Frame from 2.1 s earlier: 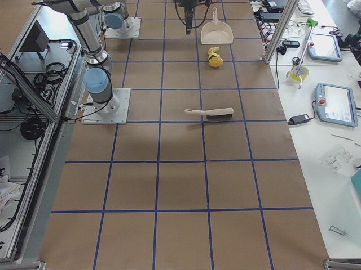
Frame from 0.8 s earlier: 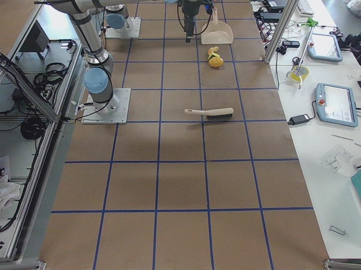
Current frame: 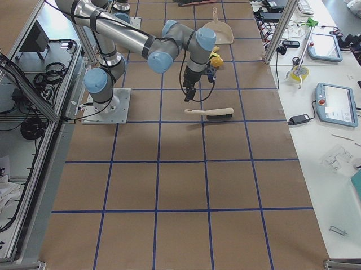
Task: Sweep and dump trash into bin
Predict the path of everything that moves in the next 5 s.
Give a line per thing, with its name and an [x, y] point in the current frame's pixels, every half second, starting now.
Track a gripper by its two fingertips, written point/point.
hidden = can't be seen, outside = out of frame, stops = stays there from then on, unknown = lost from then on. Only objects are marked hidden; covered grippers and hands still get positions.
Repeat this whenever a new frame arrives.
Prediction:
beige hand brush with black bristles: [213, 113] [213, 113] [213, 113] [213, 113] [214, 112] [216, 110] [217, 98] [218, 82] [216, 74] [214, 69] [214, 68]
robot's left gripper: outside outside/[210, 5] [220, 7]/[211, 11] [223, 14]/[213, 18] [222, 14]/[212, 17] [220, 13]/[210, 16] [217, 14]/[208, 16] [214, 16]/[211, 17] [217, 14]/[214, 15] stops
robot's right gripper: [184, 87]/[186, 101] [184, 103]/[188, 116] [188, 108]/[191, 121] [189, 109]/[191, 121] [189, 111]/[191, 119] [190, 113]/[191, 116] [197, 99]/[198, 102] [195, 79]/[196, 82] [193, 68]/[193, 70] [191, 66]/[191, 68] [191, 65]/[191, 67]

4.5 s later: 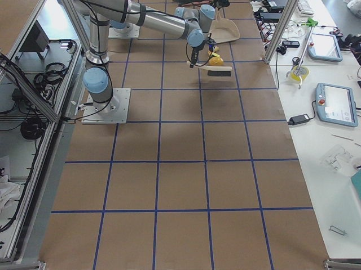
beige hand brush with black bristles: [214, 69] [214, 68] [214, 67] [214, 66] [213, 65] [212, 64] [213, 59] [214, 54] [213, 48] [212, 45] [211, 41]
round orange-yellow toy food: [215, 62] [215, 62] [215, 62] [216, 62] [216, 61] [216, 61] [218, 58] [220, 53] [223, 49] [226, 48] [229, 46]
yellow-green sponge piece: [214, 56] [214, 56] [214, 56] [214, 56] [214, 56] [214, 56] [215, 53] [217, 49] [218, 44] [219, 42] [220, 40]
pale yellow bread piece: [213, 51] [213, 51] [213, 51] [213, 51] [213, 51] [213, 51] [212, 49] [211, 47] [210, 44] stops
robot's right gripper: [191, 66]/[191, 68] [191, 65]/[191, 67] [192, 64]/[191, 66] [192, 63]/[192, 65] [190, 60]/[189, 63] [191, 57]/[190, 59] [193, 52]/[192, 54] [195, 48]/[194, 50] [193, 42]/[192, 45] [192, 38]/[191, 41] [192, 34]/[191, 37]

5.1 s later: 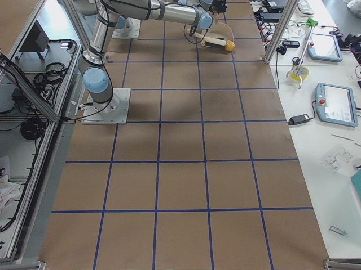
beige hand brush with black bristles: [211, 41] [210, 38] [210, 34] [213, 37] [220, 45] [219, 48] [218, 50] [213, 42] [209, 36] [208, 30] [213, 41]
robot's right gripper: [191, 33]/[190, 36] [190, 27]/[189, 30] [189, 23]/[188, 26] [191, 28]/[190, 31] [199, 42]/[199, 45] [200, 52]/[201, 55] [197, 46]/[198, 49] [192, 36]/[192, 39] [189, 28]/[189, 31] [188, 20]/[187, 23] [187, 16]/[185, 19]

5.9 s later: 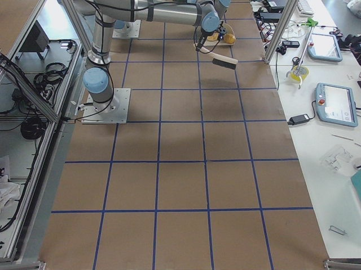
beige hand brush with black bristles: [221, 60] [224, 82] [224, 97] [221, 107] [218, 111] [218, 112] [217, 113] [217, 114] [217, 115] [215, 115] [212, 115]
beige dustpan: [218, 33] [218, 33] [219, 33] [220, 31] [219, 23] hidden hidden hidden hidden hidden hidden
round orange-yellow toy food: [229, 39] hidden hidden [232, 36] [231, 28] hidden hidden hidden hidden hidden hidden
yellow-green sponge piece: [222, 33] hidden hidden [224, 32] [223, 24] hidden hidden hidden hidden hidden hidden
pale yellow bread piece: [212, 37] hidden hidden [214, 35] [213, 27] hidden hidden hidden hidden hidden hidden
robot's left gripper: [218, 16]/[213, 16] [218, 16]/[214, 16] [219, 17]/[214, 17] [219, 15]/[215, 15] [218, 7]/[214, 7] outside outside outside outside stops
robot's right gripper: [198, 48]/[197, 51] [201, 73]/[200, 76] [199, 93]/[199, 97] [196, 102]/[196, 106] [193, 107]/[193, 111] [192, 109]/[192, 113] [192, 109]/[192, 113] [192, 109]/[192, 113] [193, 110]/[193, 114] [194, 107]/[194, 117] [195, 106]/[196, 117]

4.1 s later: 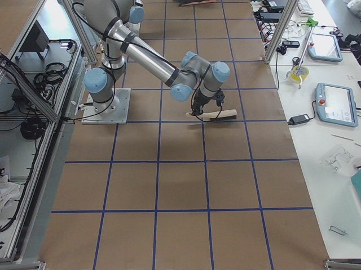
robot's right gripper: [193, 110]/[193, 115] [194, 107]/[194, 117] [196, 105]/[197, 116] [199, 83]/[200, 97] [195, 47]/[195, 60] [189, 34]/[190, 45] stops

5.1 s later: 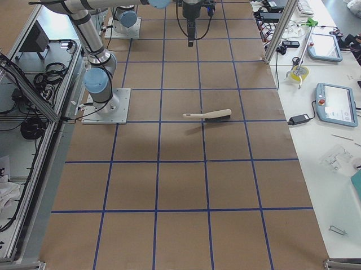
robot's left gripper: outside outside [211, 1]/[207, 1] [216, 9]/[211, 9] [216, 12]/[212, 12] [217, 13]/[210, 13] [220, 9]/[209, 9] [220, 2]/[209, 4] outside outside [196, 1]/[187, 4]
robot's right gripper: [190, 35]/[191, 46] [191, 35]/[191, 46] [191, 36]/[191, 46] [191, 35]/[191, 46] [190, 35]/[191, 46] [191, 35]/[191, 46] [191, 35]/[192, 46] [190, 35]/[191, 46] [190, 35]/[191, 45] [193, 34]/[193, 45] [200, 37]/[202, 48]

